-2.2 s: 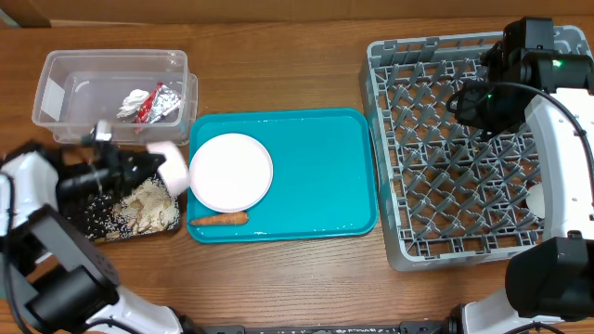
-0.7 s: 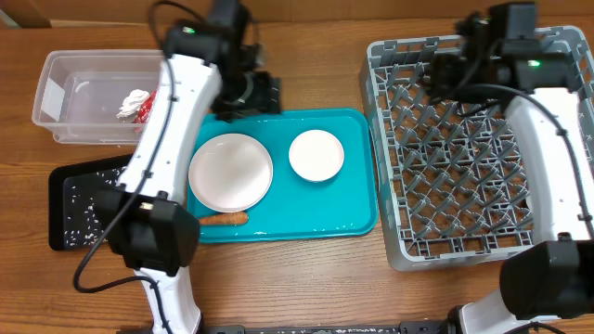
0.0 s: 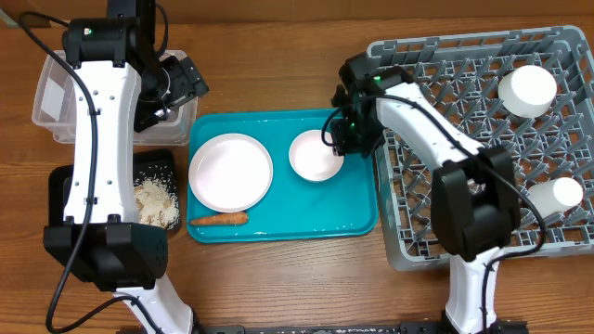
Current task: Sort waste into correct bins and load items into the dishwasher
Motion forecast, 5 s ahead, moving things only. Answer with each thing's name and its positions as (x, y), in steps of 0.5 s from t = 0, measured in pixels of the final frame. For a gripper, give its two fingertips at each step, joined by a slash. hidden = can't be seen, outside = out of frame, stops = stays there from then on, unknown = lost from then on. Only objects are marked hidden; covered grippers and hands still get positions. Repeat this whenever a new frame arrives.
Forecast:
small pink bowl: (316, 155) (359, 85) (412, 65) (472, 78) (533, 91) (525, 89) (497, 80) (515, 82) hidden hidden hidden
robot's left gripper: (160, 122)/(201, 96) (160, 122)/(201, 96) (159, 122)/(200, 96) (158, 122)/(201, 96) (158, 124)/(201, 97) (157, 124)/(201, 98) (157, 124)/(201, 98) (157, 126)/(201, 100) (157, 126)/(201, 100) (157, 126)/(202, 100) (181, 147)/(223, 126)
robot's right gripper: (337, 154)/(351, 152) (347, 135)/(347, 135) (541, 60)/(541, 60) (531, 104)/(531, 104) (538, 109)/(538, 109) (529, 110)/(530, 110) (506, 104)/(506, 104) (527, 98)/(527, 99) (515, 110)/(516, 110) (462, 130)/(493, 133) (400, 94)/(443, 94)

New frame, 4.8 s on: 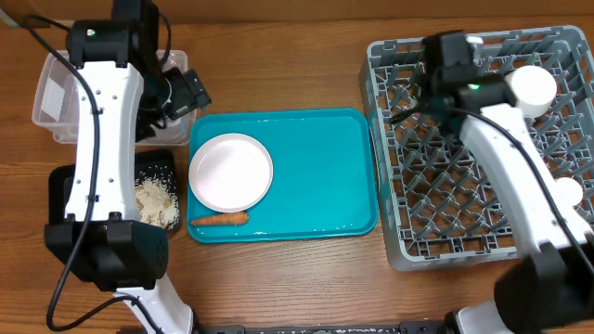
pale pink plate: (230, 173) (230, 173) (230, 173) (230, 173) (230, 173) (256, 163) (261, 161) (261, 161) (261, 161) (271, 161) (360, 66)
robot's left gripper: (159, 135)/(204, 110) (227, 161)/(258, 151) (272, 169)/(274, 169) (272, 170)/(272, 170) (265, 167)/(265, 167) (294, 147)/(294, 147) (289, 135)/(296, 134) (169, 130)/(200, 114) (144, 141)/(179, 119) stops
robot's right gripper: (428, 92)/(475, 98) (387, 100)/(426, 99) (386, 105)/(424, 104) (386, 106)/(424, 105) (387, 108)/(424, 107) (386, 105)/(424, 103) (380, 86)/(422, 84) (317, 114)/(354, 105) (285, 161)/(313, 155) (305, 162)/(305, 162) (388, 68)/(388, 68)

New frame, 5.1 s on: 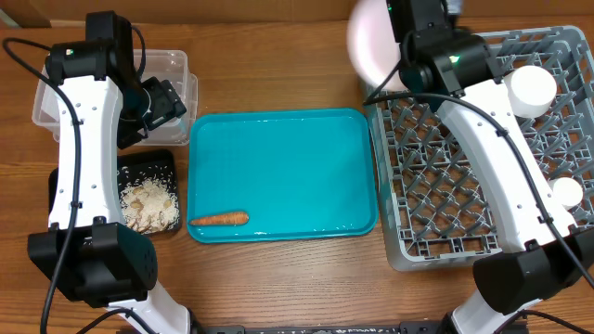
pale pink plate: (381, 42) (452, 71) (403, 97) (396, 109) stops
orange carrot: (220, 219) (220, 219) (220, 219) (220, 219) (220, 219) (222, 214) (224, 208) (226, 201) (215, 204) (153, 198) (108, 199)
robot's left gripper: (143, 139)/(179, 116) (143, 138)/(179, 115) (142, 138)/(180, 114) (143, 150)/(184, 124) (200, 189)/(242, 163) (220, 224)/(250, 192) (230, 227)/(254, 195) (230, 211)/(240, 199) (229, 209)/(235, 203) (156, 194)/(161, 187) (102, 203)/(106, 196)
robot's right gripper: (438, 46)/(438, 46) (475, 89)/(475, 89) (381, 112)/(414, 110) (364, 77)/(415, 79) (469, 53)/(518, 72) (478, 63)/(525, 83) (477, 65)/(524, 85) (476, 65)/(524, 85) (476, 65)/(524, 85) (476, 66)/(523, 86) (475, 71)/(522, 91)

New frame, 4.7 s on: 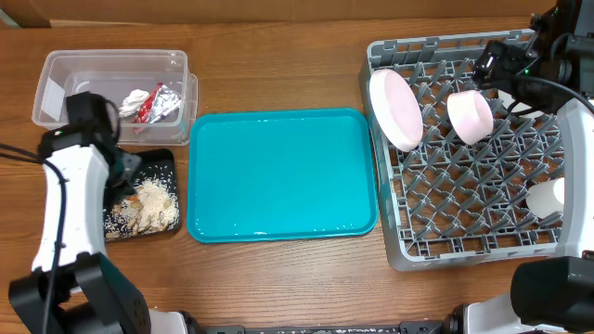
orange carrot: (115, 194) (103, 203) (96, 214) hidden (95, 219) (94, 216) (94, 197) (94, 192) hidden (95, 192) (95, 192)
black tray with rice: (115, 199) (115, 199) (115, 199) (115, 199) (115, 199) (116, 197) (119, 182) (119, 176) stops
robot's left gripper: (119, 195)/(123, 187) (103, 211)/(106, 204) (108, 225)/(123, 199) (111, 218)/(111, 218) (107, 268)/(107, 268) (100, 256)/(100, 256) (102, 245)/(107, 227) (111, 256)/(124, 229) (144, 187)/(182, 162) (191, 231)/(238, 224) (156, 211)/(211, 205)
robot's right gripper: (476, 68)/(523, 88) (474, 75)/(522, 95) (474, 75)/(521, 95) (474, 74)/(522, 94) (474, 74)/(522, 94) (474, 75)/(521, 95) (474, 77)/(521, 96) (472, 85)/(519, 105) (455, 103)/(499, 124) (447, 141)/(496, 157) (467, 136)/(522, 148)

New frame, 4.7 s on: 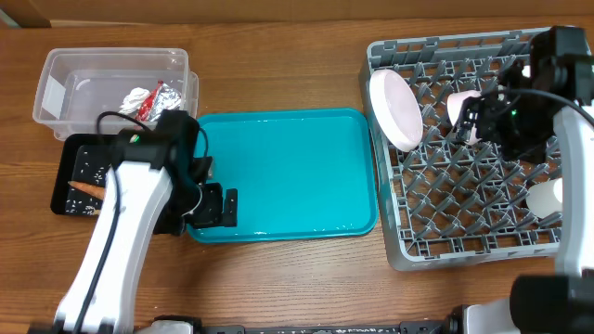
robot's left gripper: (186, 230)/(235, 224) (122, 224)/(182, 210) (112, 230)/(172, 212) (112, 231)/(172, 212) (112, 231)/(172, 212) (112, 231)/(172, 212) (112, 231)/(172, 212) (112, 231)/(172, 212) (112, 224)/(171, 204) (144, 190)/(194, 181) (158, 200)/(204, 192)
robot's right gripper: (454, 135)/(504, 150) (462, 173)/(516, 185) (458, 201)/(512, 213) (459, 192)/(514, 200) (431, 201)/(485, 192) (422, 188)/(472, 177) (415, 192)/(462, 184) stops

